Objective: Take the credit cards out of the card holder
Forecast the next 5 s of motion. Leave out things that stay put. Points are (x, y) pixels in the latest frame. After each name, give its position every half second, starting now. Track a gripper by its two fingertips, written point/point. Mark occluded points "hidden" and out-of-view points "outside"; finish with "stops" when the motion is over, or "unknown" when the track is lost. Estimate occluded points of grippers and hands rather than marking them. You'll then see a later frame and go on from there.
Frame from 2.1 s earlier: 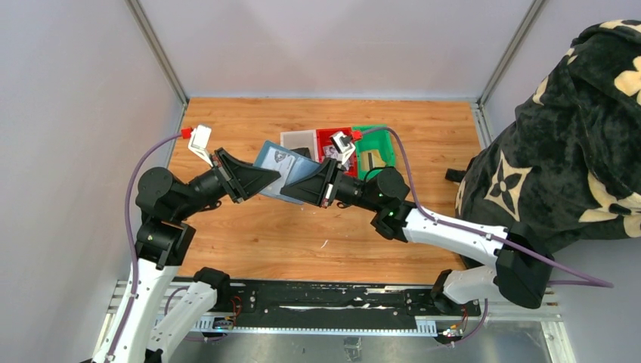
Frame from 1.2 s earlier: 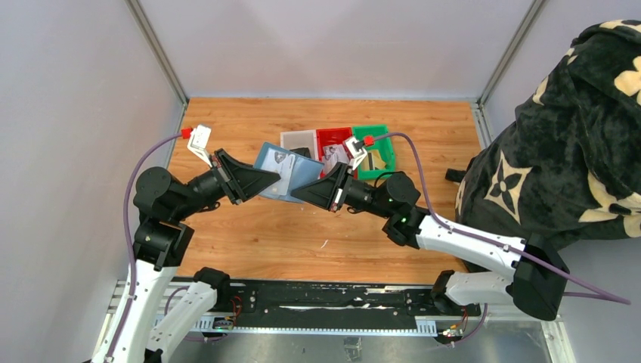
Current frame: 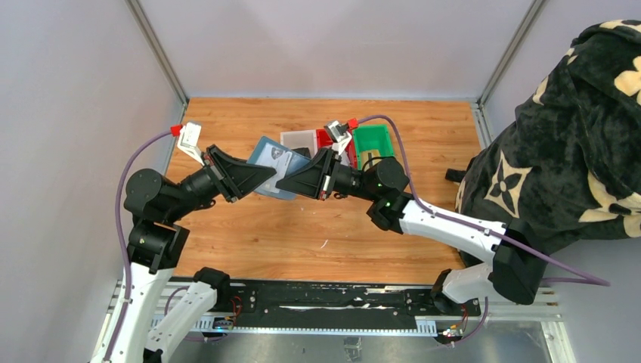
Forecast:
blue card holder: (278, 168) (283, 171) (285, 169) (283, 167) (281, 167) (284, 175) (285, 179) (287, 184) (288, 187) stops
white card with printed picture: (274, 170) (278, 173) (280, 172) (283, 175) (299, 196) (334, 154) (337, 150) (335, 155) stops
robot's left gripper: (275, 169)/(275, 170) (279, 169)/(279, 169) (278, 168)/(279, 168) (276, 167)/(277, 167) (276, 168)/(276, 168) (274, 171)/(274, 171) (274, 175)/(274, 176) (275, 179)/(275, 179) (275, 181)/(275, 182) (279, 183)/(279, 183) (280, 182)/(280, 183)
robot's right gripper: (276, 183)/(276, 183) (284, 185)/(284, 185) (283, 187)/(283, 187) (281, 180)/(280, 180) (299, 202)/(299, 202) (337, 163)/(337, 163) (337, 155)/(337, 155) (331, 157)/(332, 157) (330, 135)/(348, 133) (334, 166)/(334, 152) (307, 205)/(304, 195)

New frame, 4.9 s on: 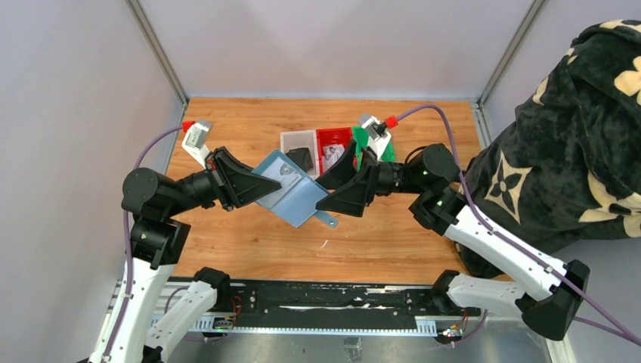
blue card holder: (290, 189) (289, 193) (288, 193) (287, 194) (290, 200) (293, 201) (293, 201) (293, 203) (291, 203) (287, 201) (280, 191)
robot's left gripper: (280, 182)/(280, 183) (280, 183)/(280, 184) (280, 184)/(280, 185) (279, 185)/(279, 186) (278, 182)/(279, 192) (273, 178)/(276, 187) (275, 183)/(276, 192) (274, 184)/(276, 193) (273, 184)/(275, 194) (269, 181)/(275, 205) (259, 179)/(274, 206)
robot's right gripper: (316, 204)/(310, 186) (298, 200)/(298, 198) (295, 199)/(295, 198) (290, 213)/(289, 197) (292, 204)/(292, 203) (294, 204)/(294, 203) (294, 204)/(294, 204) (295, 206)/(295, 206) (294, 206)/(294, 206) (292, 202)/(292, 202) (284, 191)/(284, 191)

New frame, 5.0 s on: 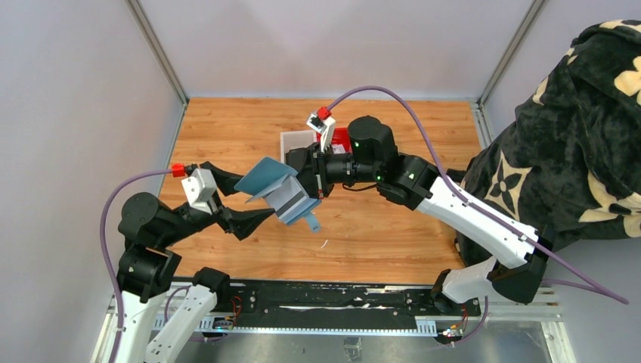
blue card holder: (279, 191) (286, 195) (291, 203) (293, 209) (292, 206) (288, 197) (285, 188) (287, 185) (290, 185) (297, 197) (294, 195)
white card with black stripe: (288, 200) (292, 207) (298, 215) (301, 221) (297, 219) (289, 210) (282, 202) (282, 199) (285, 198) (287, 205) (281, 203)
robot's left gripper: (260, 179)/(274, 208) (265, 187)/(265, 189) (273, 198)/(273, 198) (275, 207)/(275, 207) (280, 207)/(280, 207) (279, 193)/(283, 220) (280, 197)/(283, 217) (282, 205)/(282, 206) (284, 205)/(284, 206) (283, 213)/(284, 214) (277, 206)/(284, 226)
robot's right gripper: (284, 191)/(284, 191) (288, 200)/(289, 200) (294, 207)/(295, 199) (327, 205)/(331, 174) (298, 214)/(294, 182) (282, 200)/(282, 200) (287, 173)/(287, 173) (288, 162)/(288, 162) (292, 165)/(293, 158) (293, 185)/(293, 184) (298, 182)/(298, 182)

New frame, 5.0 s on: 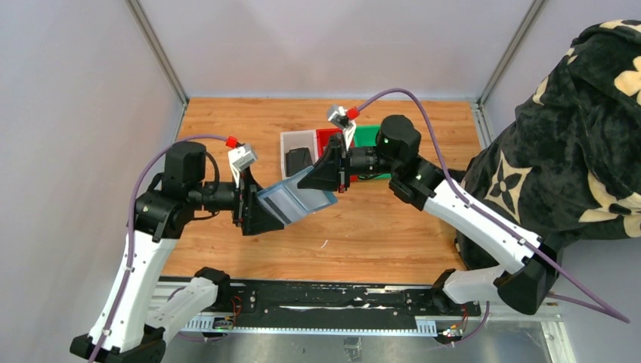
blue card holder: (294, 197) (290, 181) (287, 182) (288, 185) (287, 184) (290, 185) (292, 187) stops
white card with black stripe: (281, 205) (276, 186) (277, 188) (279, 189) (281, 187) (284, 187) (286, 189) (286, 189) (291, 192) (293, 193) (297, 192)
robot's left gripper: (278, 206)/(284, 226) (275, 199)/(280, 219) (275, 193)/(277, 205) (275, 194)/(275, 196) (275, 186)/(276, 187) (278, 189)/(279, 190) (283, 192)/(283, 193) stops
robot's right gripper: (298, 183)/(298, 183) (304, 165)/(304, 165) (304, 168)/(304, 168) (307, 179)/(306, 175) (336, 161)/(338, 151) (292, 192)/(294, 185) (297, 197)/(298, 193) (293, 195)/(293, 195) (301, 201)/(301, 201) stops

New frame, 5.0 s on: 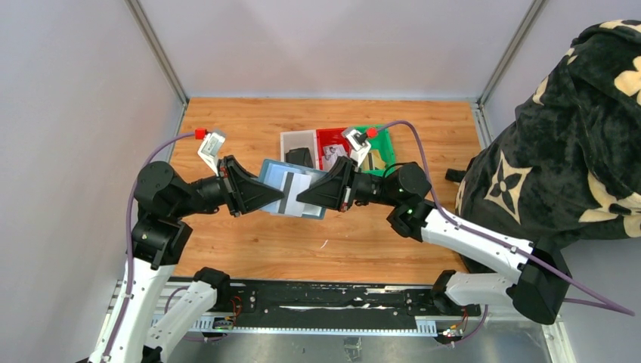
blue card holder: (293, 190) (293, 188) (293, 193) (292, 197) (289, 198) (284, 203) (278, 208) (281, 216) (285, 224) stops
white card with black stripe: (294, 194) (331, 172) (341, 156) (336, 154) stops
robot's left gripper: (283, 191)/(283, 192) (283, 191)/(283, 192) (281, 195)/(282, 196) (279, 197)/(280, 198) (280, 196)/(281, 197) (279, 195)/(280, 197) (276, 203)/(277, 204) (267, 190)/(281, 207) (239, 162)/(261, 176) (231, 170)/(256, 177) (226, 173)/(252, 176)
robot's right gripper: (297, 196)/(297, 196) (336, 189)/(336, 189) (339, 151)/(339, 151) (332, 145)/(332, 145) (332, 150)/(343, 150) (315, 173)/(327, 167) (333, 190)/(348, 185) (376, 182)/(399, 183) (429, 182)/(457, 191) (442, 181)/(469, 192) (438, 181)/(464, 189)

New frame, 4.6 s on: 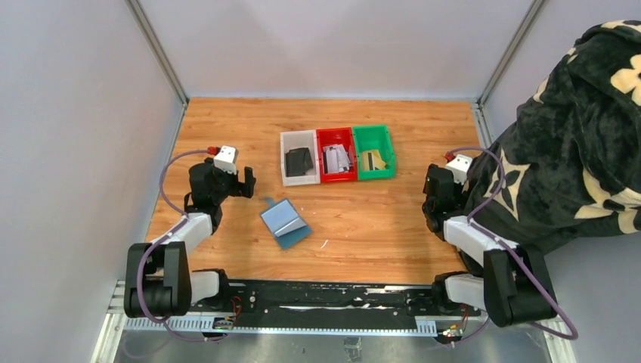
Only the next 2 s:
robot's left gripper: (230, 170)/(256, 176) (225, 173)/(251, 176) (217, 173)/(244, 173) stops
robot's right gripper: (442, 181)/(468, 192) (437, 180)/(464, 188) (428, 185)/(455, 189) (424, 181)/(451, 182) (424, 181)/(451, 183)

